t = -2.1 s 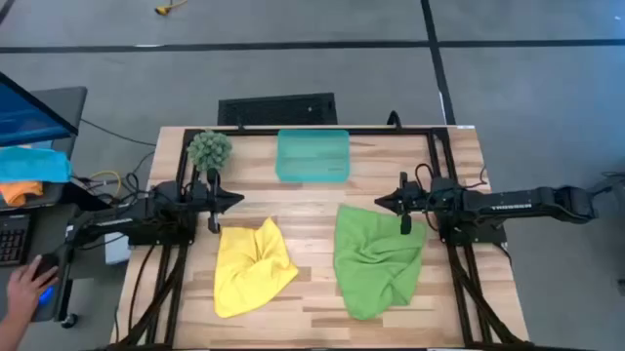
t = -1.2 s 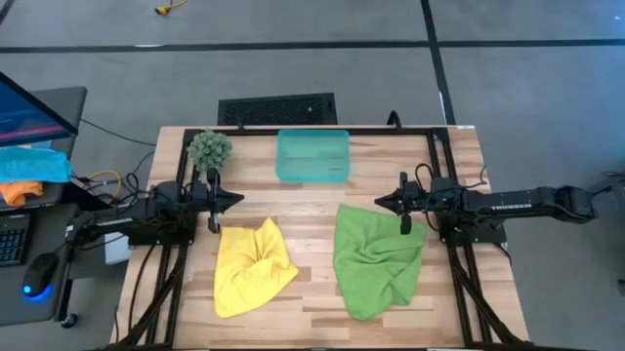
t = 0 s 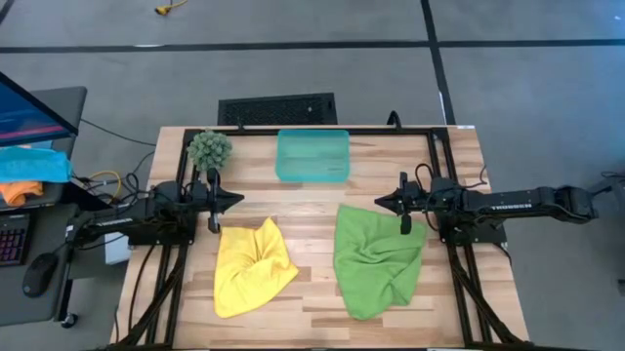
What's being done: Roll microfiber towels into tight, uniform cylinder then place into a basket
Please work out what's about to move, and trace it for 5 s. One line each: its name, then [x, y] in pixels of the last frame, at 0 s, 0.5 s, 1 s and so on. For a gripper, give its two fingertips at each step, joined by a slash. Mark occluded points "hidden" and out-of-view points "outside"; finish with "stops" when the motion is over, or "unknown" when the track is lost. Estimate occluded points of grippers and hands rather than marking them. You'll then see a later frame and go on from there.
robot's left gripper: [244, 196]/[244, 196] [244, 196]/[244, 196] [244, 196]/[244, 196] [244, 196]/[244, 196] [244, 196]/[244, 196] [244, 196]/[244, 196] [244, 196]/[244, 196] [244, 196]/[244, 196] [243, 197]/[243, 200] [242, 190]/[241, 202] [214, 170]/[213, 185]

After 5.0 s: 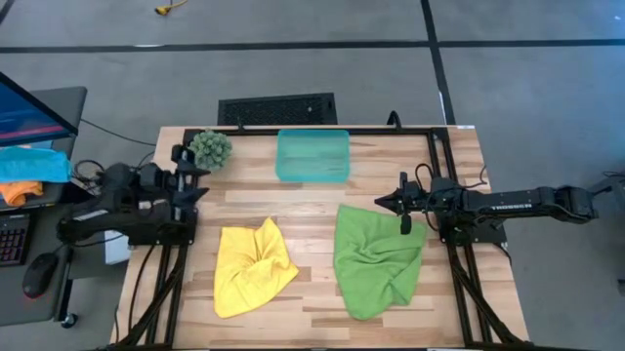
robot's left gripper: [214, 170]/[213, 185] [247, 197]/[244, 210] [247, 239]/[244, 252] [238, 284]/[237, 297] [235, 303]/[235, 315] [235, 308]/[235, 319] [234, 316]/[234, 325] [229, 311]/[231, 326] [221, 301]/[224, 315] [225, 308]/[225, 310] [234, 303]/[234, 303]

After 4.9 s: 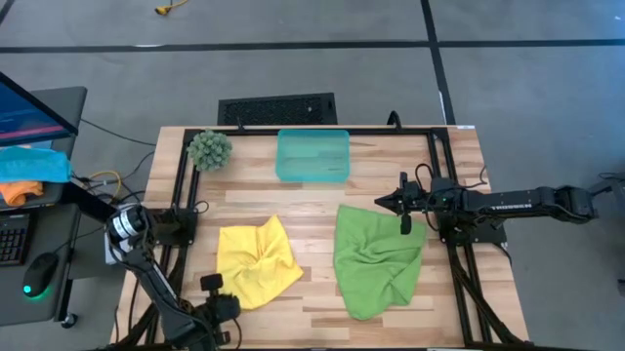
robot's left gripper: [233, 302]/[233, 302] [241, 299]/[241, 299] [247, 294]/[247, 294] [244, 300]/[244, 300] [242, 299]/[242, 299] [239, 301]/[239, 301] stops
robot's right gripper: [374, 202]/[374, 201] [374, 201]/[374, 200] [374, 205]/[374, 203] [375, 200]/[375, 199] [387, 222]/[387, 220] [342, 248]/[341, 243] [318, 254]/[316, 239] [305, 281]/[300, 265] [302, 283]/[296, 267] stops

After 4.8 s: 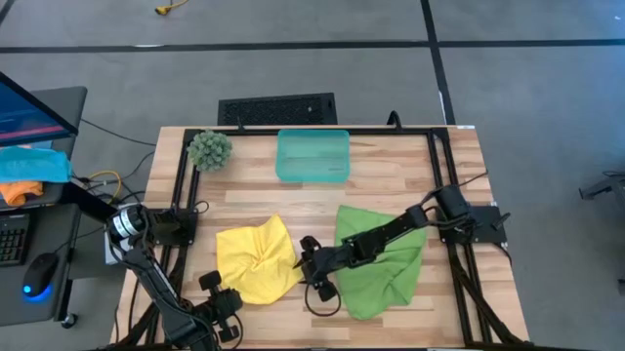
yellow microfiber towel: [257, 260] [257, 260] [257, 255] [267, 258] [270, 261] [274, 264] stops
robot's left gripper: [238, 298]/[238, 298] [238, 297]/[238, 297] [238, 290]/[238, 290] [239, 299]/[239, 299] [236, 303]/[236, 303] [230, 279]/[230, 279] [231, 264]/[231, 264] [233, 279]/[233, 279] [230, 294]/[230, 294] [232, 270]/[232, 270] [232, 262]/[232, 262]
robot's right gripper: [299, 283]/[293, 268] [300, 277]/[296, 266] [304, 269]/[304, 267] [313, 274]/[312, 273] [321, 284]/[320, 283] [314, 265]/[314, 264] [312, 254]/[312, 254] [313, 273]/[313, 273] [317, 287]/[317, 287] [316, 263]/[316, 262] [317, 259]/[317, 259]

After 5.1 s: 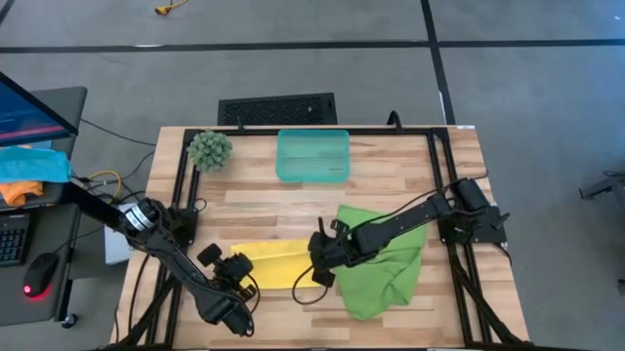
robot's left gripper: [233, 261]/[233, 261] [236, 265]/[236, 265] [236, 286]/[236, 286] [231, 300]/[231, 300] [234, 275]/[234, 275] [236, 269]/[236, 269] [236, 266]/[236, 266] [237, 262]/[241, 267] [235, 259]/[239, 266] [248, 273]/[250, 278] [244, 267]/[244, 267]
robot's right gripper: [319, 253]/[319, 253] [319, 255]/[319, 254] [321, 278]/[321, 277] [322, 285]/[322, 284] [321, 265]/[321, 265] [319, 259]/[319, 259] [317, 259]/[317, 258] [316, 258]/[317, 254] [318, 256]/[320, 250] [313, 264]/[314, 257] [310, 258]/[310, 251]

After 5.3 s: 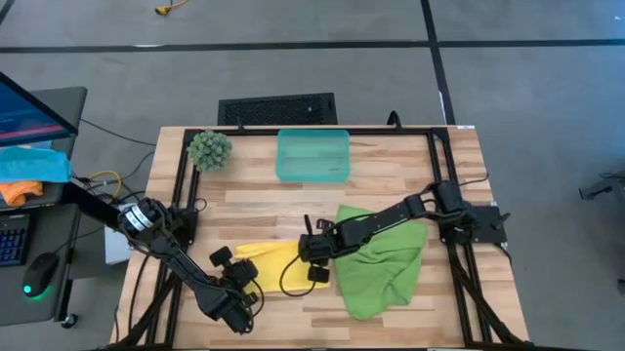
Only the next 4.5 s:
yellow microfiber towel: [281, 266] [281, 266] [281, 266] [281, 266] [281, 266] [281, 266] [282, 266] [283, 266] [273, 254] [269, 248]
robot's left gripper: [245, 267]/[245, 267] [255, 267]/[255, 267] [258, 257]/[258, 257] [258, 265]/[258, 265] [258, 262]/[258, 262] [251, 250]/[251, 250] [250, 245]/[250, 245] [265, 267]/[265, 267] [253, 244]/[253, 244] [259, 230]/[259, 230]
robot's right gripper: [309, 256]/[310, 249] [310, 256]/[311, 249] [310, 257]/[311, 251] [310, 257]/[311, 251] [310, 257]/[311, 251] [310, 257]/[311, 251] [312, 257]/[312, 250] [312, 257]/[313, 251] [316, 258]/[317, 251] [331, 246]/[332, 240]

